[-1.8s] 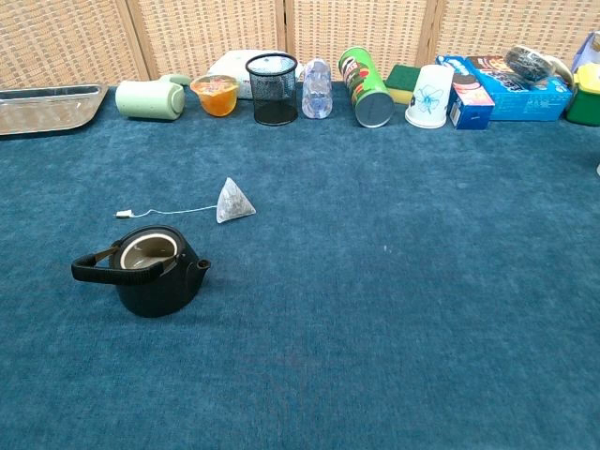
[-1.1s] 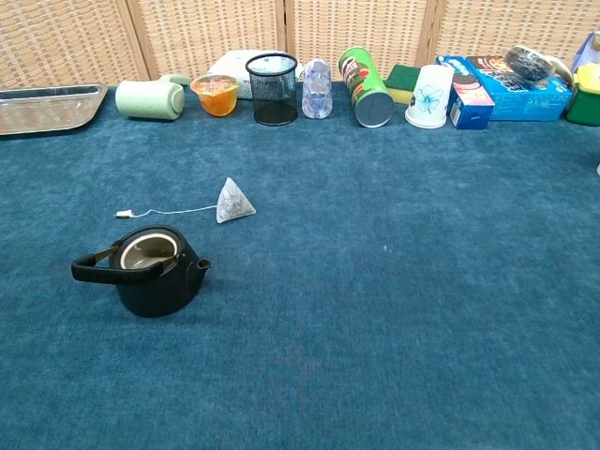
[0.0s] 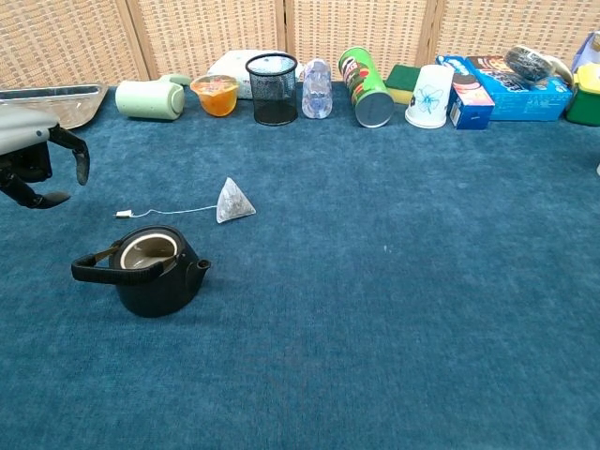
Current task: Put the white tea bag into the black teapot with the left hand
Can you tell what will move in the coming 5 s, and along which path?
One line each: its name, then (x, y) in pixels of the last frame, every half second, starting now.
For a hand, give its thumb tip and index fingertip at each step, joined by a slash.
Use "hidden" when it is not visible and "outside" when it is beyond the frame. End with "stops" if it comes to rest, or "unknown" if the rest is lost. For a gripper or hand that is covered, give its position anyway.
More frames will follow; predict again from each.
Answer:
white tea bag: (233, 202) (233, 202) (233, 202) (233, 202) (233, 202) (233, 202) (233, 202) (233, 202) (224, 200) (165, 199) (188, 184)
left robot hand: (69, 196)/(82, 184) (94, 202)/(101, 194) (110, 215)/(115, 206) (120, 217)/(124, 211) (122, 218)/(125, 212) (124, 218)/(126, 213) (127, 215)/(128, 211) (124, 199)/(125, 196) (113, 161)/(113, 159) (104, 106)/(105, 105) (105, 68)/(106, 65)

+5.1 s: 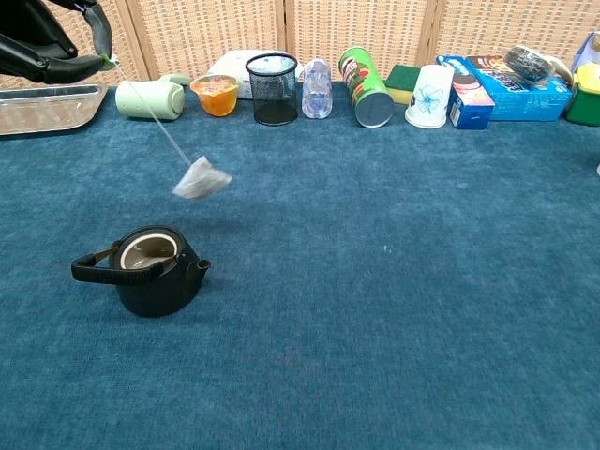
white tea bag: (202, 179) (125, 224) (164, 220) (172, 229) (148, 249) stops
left robot hand: (105, 61)/(107, 58) (102, 71)/(104, 68) (98, 89)/(101, 87) (86, 104)/(89, 102) (74, 122)/(75, 120) (77, 154)/(79, 152) (71, 167)/(73, 165) (45, 180)/(46, 178) (26, 214)/(31, 206) (23, 225)/(67, 162) (25, 189)/(103, 191)

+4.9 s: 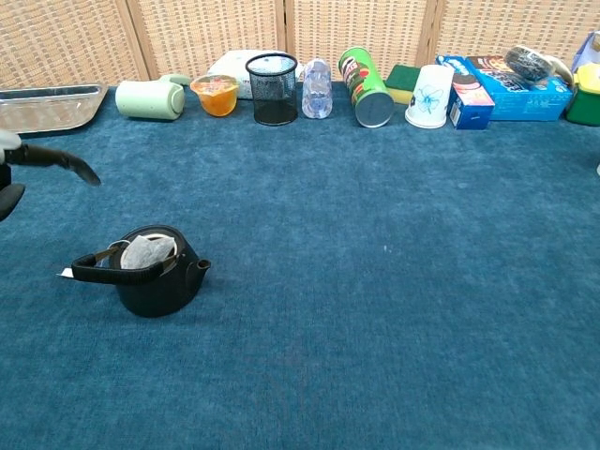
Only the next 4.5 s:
white tea bag: (147, 253) (147, 253) (147, 253) (148, 256) (152, 261) (155, 266) stops
left robot hand: (22, 186)/(99, 184) (35, 203)/(115, 219) (64, 212)/(134, 237) (82, 232)/(144, 259) (97, 232)/(155, 258) (106, 225)/(161, 249) (92, 183)/(154, 201) (29, 101)/(105, 102) outside outside

